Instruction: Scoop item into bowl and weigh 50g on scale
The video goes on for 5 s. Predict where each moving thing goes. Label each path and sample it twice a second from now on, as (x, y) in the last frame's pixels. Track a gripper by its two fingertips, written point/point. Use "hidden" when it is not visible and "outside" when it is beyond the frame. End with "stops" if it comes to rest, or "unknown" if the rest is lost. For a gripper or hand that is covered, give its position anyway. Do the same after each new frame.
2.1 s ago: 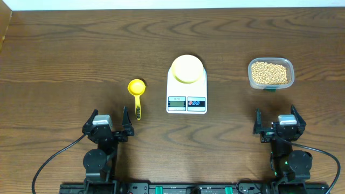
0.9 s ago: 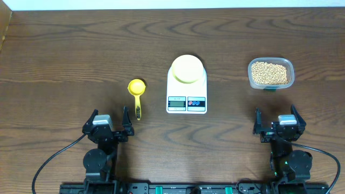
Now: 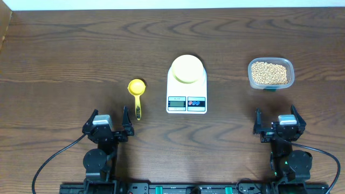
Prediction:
robot's left gripper: (98, 111)/(125, 109) (98, 111)/(125, 109) (98, 111)/(125, 109) (101, 113)/(128, 111) (101, 104)/(128, 102) (100, 90)/(128, 88) (100, 79)/(128, 76) (102, 86)/(128, 83) (106, 91)/(130, 87) stops

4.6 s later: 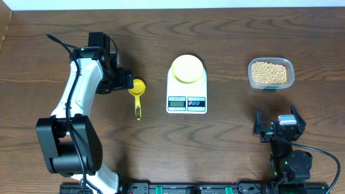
yellow measuring scoop: (137, 95) (137, 96) (137, 96) (136, 96) (134, 97) (131, 98) (128, 99) (125, 97) (121, 94) (119, 94) (120, 97)
robot's left gripper: (106, 89)/(130, 86) (108, 91)/(132, 88) (112, 95)/(134, 92) (113, 96)/(135, 92) (115, 95)/(132, 93) (122, 94)/(125, 94) (124, 94)/(124, 94) (118, 81)/(119, 81) (108, 82)/(109, 81) (108, 93)/(108, 92) (108, 100)/(109, 99)

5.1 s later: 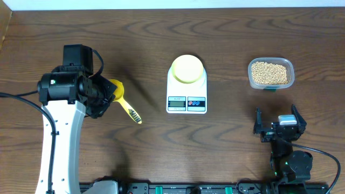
yellow measuring scoop: (120, 97) (127, 96) (127, 95) (128, 93) (127, 91) (137, 89) (149, 86) (158, 84) (161, 81) stops
robot's left gripper: (110, 100)/(110, 99) (117, 99)/(117, 99) (118, 99)/(118, 99) (118, 100)/(118, 99) (118, 99)/(118, 98) (126, 100)/(126, 99) (143, 96)/(142, 95) (153, 96)/(152, 95) (155, 91)/(155, 90) stops
robot's right gripper: (258, 108)/(290, 106) (250, 112)/(281, 107) (253, 103)/(285, 94) (225, 83)/(243, 75) (205, 73)/(214, 79) (175, 77)/(185, 84) (167, 78)/(178, 86) (168, 73)/(177, 80) (170, 71)/(177, 78) (168, 74)/(174, 79) (169, 74)/(173, 78)

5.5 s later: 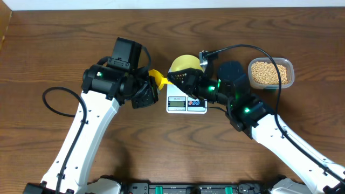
robot's left gripper: (157, 91)/(157, 90) (157, 91)/(157, 90) (157, 91)/(157, 90) (157, 91)/(157, 90) (158, 91)/(158, 90) (158, 91)/(158, 90) (158, 91)/(158, 90) (158, 92)/(158, 91) (158, 92)/(158, 90) (159, 97)/(157, 86) (161, 105)/(155, 77)

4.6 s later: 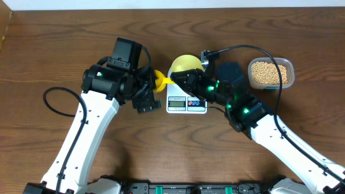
yellow measuring scoop: (164, 81) (170, 78) (184, 77) (220, 84) (246, 90) (252, 91) (255, 90) (255, 89) (254, 88) (253, 86) (252, 84)
robot's left gripper: (161, 104)/(156, 79) (160, 105)/(154, 76) (147, 110)/(144, 77) (132, 123)/(141, 93) (134, 108)/(137, 105) (133, 105)/(134, 105) (154, 106)/(155, 105) (164, 102)/(165, 102) (173, 96)/(174, 96) (180, 97)/(181, 97) (187, 98)/(187, 98)
robot's right gripper: (172, 75)/(172, 75) (176, 75)/(176, 75) (192, 71)/(192, 71) (228, 78)/(228, 78) (254, 85)/(254, 85) (257, 86)/(257, 86) (260, 86)/(260, 86) (261, 85)/(261, 85) (259, 83)/(259, 83) (257, 80)/(257, 80) (257, 80)/(257, 80)

